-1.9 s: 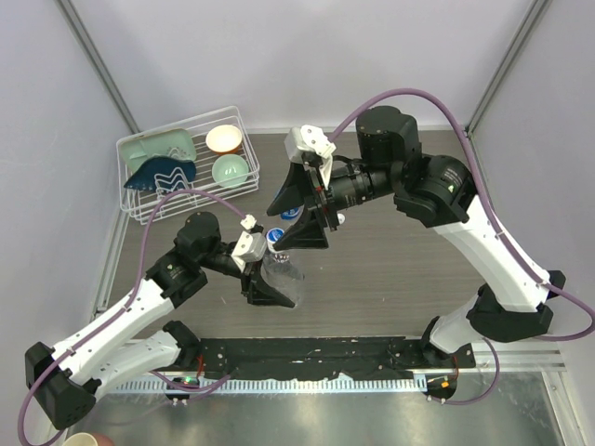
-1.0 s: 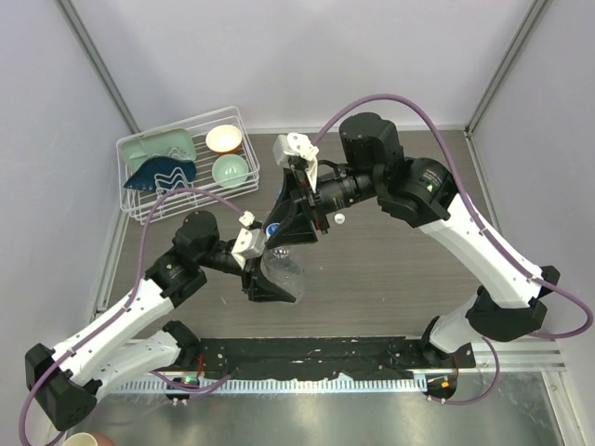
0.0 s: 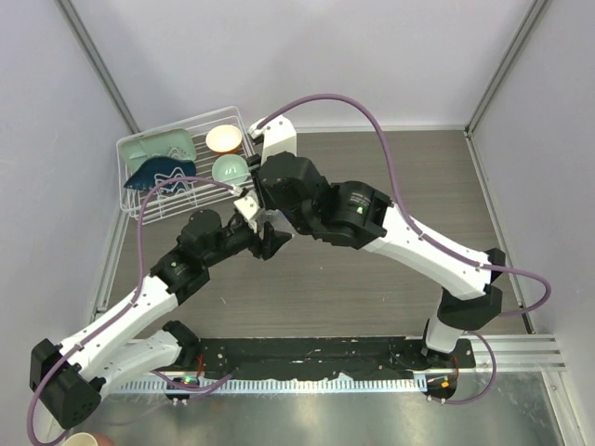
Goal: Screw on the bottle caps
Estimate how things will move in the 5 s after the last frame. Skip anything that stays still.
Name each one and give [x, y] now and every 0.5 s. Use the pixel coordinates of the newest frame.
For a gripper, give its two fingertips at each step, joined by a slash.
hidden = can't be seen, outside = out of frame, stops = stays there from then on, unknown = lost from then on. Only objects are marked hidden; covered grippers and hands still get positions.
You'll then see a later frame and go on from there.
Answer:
clear unlabelled bottle: [273, 217] [272, 215] [277, 240] [279, 276] [277, 278] [276, 278] [280, 258] [276, 233] [270, 226] [277, 253] [276, 271]
blue-topped bottle cap: hidden hidden [269, 209] [276, 243] [275, 244] [274, 243] [275, 223] hidden hidden [275, 229] [274, 239]
robot's left gripper: [278, 219]/[291, 234] [278, 209]/[291, 225] [296, 244]/[299, 266] [295, 287]/[288, 309] [295, 287]/[287, 309] [295, 286]/[287, 308] [295, 265]/[293, 288] [279, 236]/[289, 253] [280, 232]/[289, 250] [290, 254]/[293, 275] [292, 279]/[287, 301]
robot's right gripper: [260, 178]/[273, 172] [231, 180]/[272, 162] [262, 239]/[281, 200] [279, 259]/[277, 231] [272, 261]/[269, 229] [266, 249]/[265, 235] [267, 231]/[268, 219] [261, 195]/[271, 188] [253, 187]/[275, 180] [256, 190]/[279, 170] [266, 261]/[268, 231]

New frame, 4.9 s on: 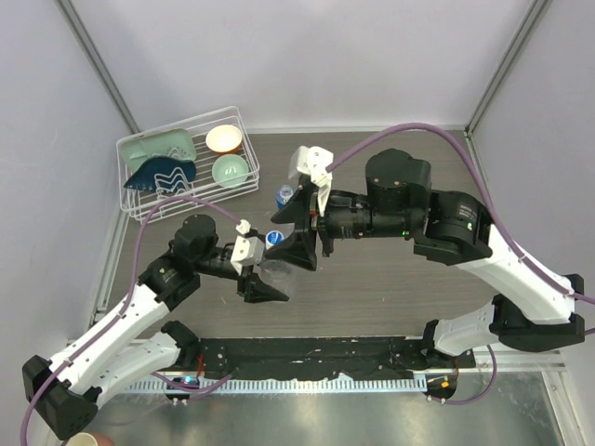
clear unlabelled bottle: [276, 270] [275, 274] [275, 276] [275, 270] [276, 252] [273, 234] [271, 236] [271, 249] [271, 269] [271, 277] [271, 277]
blue-topped bottle cap: [274, 239] [274, 241] [273, 243] [272, 238] [272, 222] hidden hidden [264, 221] [266, 238] [267, 243] [266, 242]
robot's left gripper: [292, 274]/[289, 297] [291, 283]/[285, 304] [291, 283]/[285, 305] [291, 282]/[285, 304] [286, 250]/[291, 271] [275, 235]/[285, 253] [267, 227]/[279, 243] [285, 249]/[290, 270] [290, 282]/[284, 305] stops
robot's right gripper: [266, 250]/[272, 218] [268, 262]/[268, 237] [271, 250]/[272, 231] [271, 248]/[271, 235] [271, 219]/[277, 209] [266, 208]/[276, 201] [257, 198]/[276, 192] [280, 219]/[300, 192] [268, 260]/[275, 226] [261, 262]/[266, 234] [257, 255]/[264, 229]

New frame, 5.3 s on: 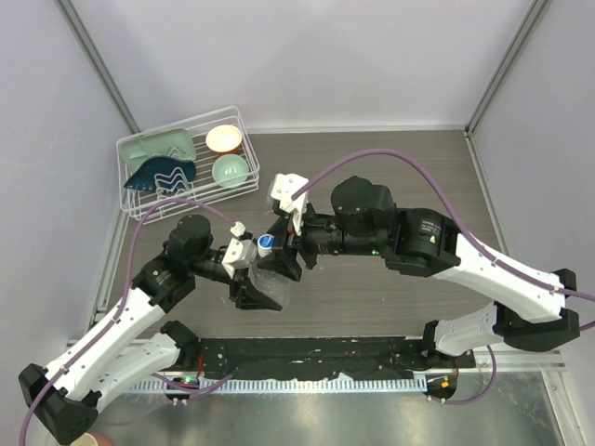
clear unlabelled bottle: [271, 277] [270, 276] [268, 275] [240, 259] [206, 247] [195, 246] [197, 248] stops
blue-topped bottle cap: [266, 242] [265, 242] [260, 241] hidden hidden hidden hidden hidden hidden hidden [185, 230]
robot's left gripper: [288, 285]/[282, 307] [289, 283]/[283, 305] [284, 261]/[281, 301] [171, 225]/[205, 262] [124, 213]/[169, 237] [132, 216]/[176, 240] [137, 215]/[180, 240] [140, 217]/[182, 242] [139, 216]/[181, 241] [147, 210]/[188, 235] [150, 211]/[191, 236]
robot's right gripper: [260, 260]/[269, 231] [261, 256]/[265, 240] [258, 254]/[262, 239] [234, 236]/[240, 223] [183, 230]/[191, 220] [182, 217]/[191, 209] [180, 223]/[189, 215] [177, 228]/[191, 214] [171, 227]/[188, 208] [181, 222]/[199, 201] [204, 191]/[225, 172]

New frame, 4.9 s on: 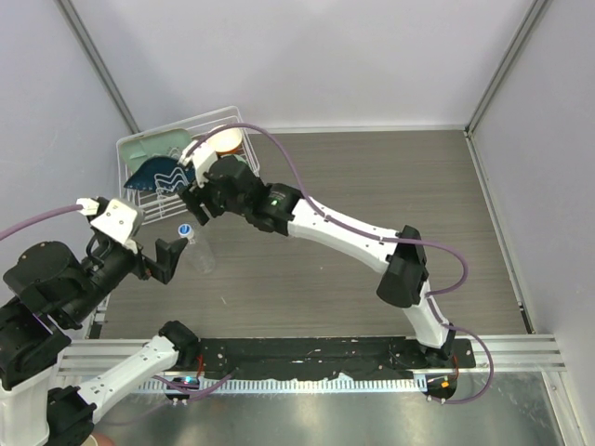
white bottle cap: hidden [339, 218] [339, 218] [339, 218] [339, 218] [339, 218] [340, 220] [342, 221] [334, 214] [297, 175] [295, 205]
robot's left gripper: [148, 211]/[190, 236] [225, 183]/[254, 213] [335, 186]/[350, 206] [324, 194]/[339, 210] [332, 201]/[344, 214] [331, 204]/[342, 216] [332, 209]/[341, 219] [339, 218]/[344, 222] [348, 221]/[349, 221] [303, 169]/[303, 169] [295, 205]/[295, 205]
robot's right gripper: [191, 204]/[211, 184] [355, 108]/[357, 108] [430, 160]/[444, 164] [434, 178]/[447, 183] [420, 180]/[434, 183] [417, 181]/[430, 185] [414, 182]/[428, 185] [414, 182]/[427, 185] [413, 174]/[426, 177] [400, 155]/[420, 164] [314, 174]/[318, 187]

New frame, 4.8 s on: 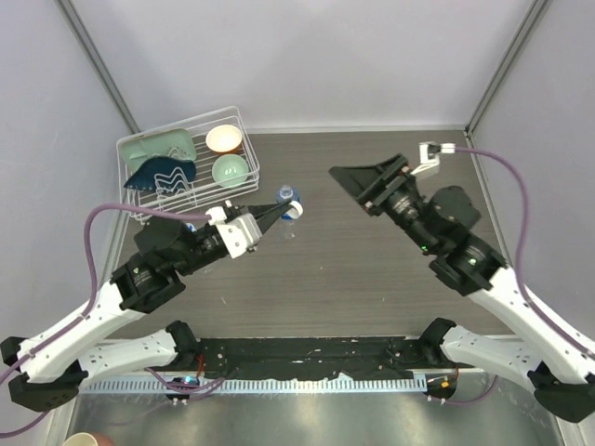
white bottle cap: [294, 210] [296, 193] [298, 184] [299, 183] [300, 184] [302, 185] [303, 186] [302, 188] [301, 190] stops
robot's left gripper: [293, 203]/[293, 203] [294, 190]/[294, 190] [296, 180]/[296, 180] [298, 180]/[298, 180] [299, 180]/[299, 180] [302, 182]/[302, 182] [300, 181]/[300, 181] [299, 183]/[299, 183] [298, 183]/[298, 183] [295, 182]/[295, 182] [293, 182]/[293, 183]
robot's right gripper: [334, 168]/[342, 179] [310, 162]/[304, 175] [303, 164]/[296, 175] [302, 165]/[294, 175] [300, 166]/[293, 177] [296, 170]/[292, 179] [297, 170]/[291, 179] [295, 174]/[291, 181] [296, 178]/[293, 184] [298, 179]/[294, 186] [296, 183]/[294, 188]

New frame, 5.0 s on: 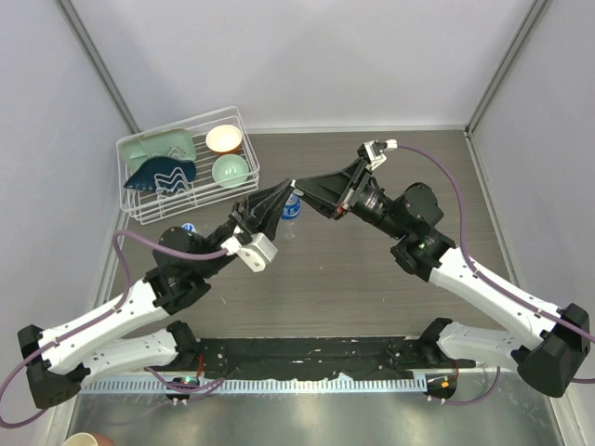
bottle with blue label: [288, 212] [288, 212] [288, 212] [288, 212] [288, 212] [298, 221] [298, 264] [305, 280] [304, 284] stops
white bottle cap: [297, 189] [317, 176] [353, 173] [359, 176] [362, 179] [363, 179] [370, 173] [380, 171] [374, 170] [372, 169] [368, 169]
robot's left gripper: [292, 181]/[294, 183] [261, 167]/[287, 195] [256, 179]/[284, 198] [275, 181]/[301, 194] [276, 185]/[302, 198] [295, 197]/[310, 209] [320, 247]/[327, 265] [327, 276]/[332, 297] [321, 263]/[326, 294] [296, 258]/[299, 291] [277, 265]/[280, 296]
robot's right gripper: [296, 183]/[294, 188] [315, 178]/[318, 181] [354, 172]/[362, 173] [358, 176]/[367, 176] [362, 179]/[370, 179] [362, 180]/[371, 179] [368, 174]/[377, 174] [378, 171]/[387, 171] [372, 171]/[382, 170] [370, 170]/[380, 169] [367, 171]/[377, 170]

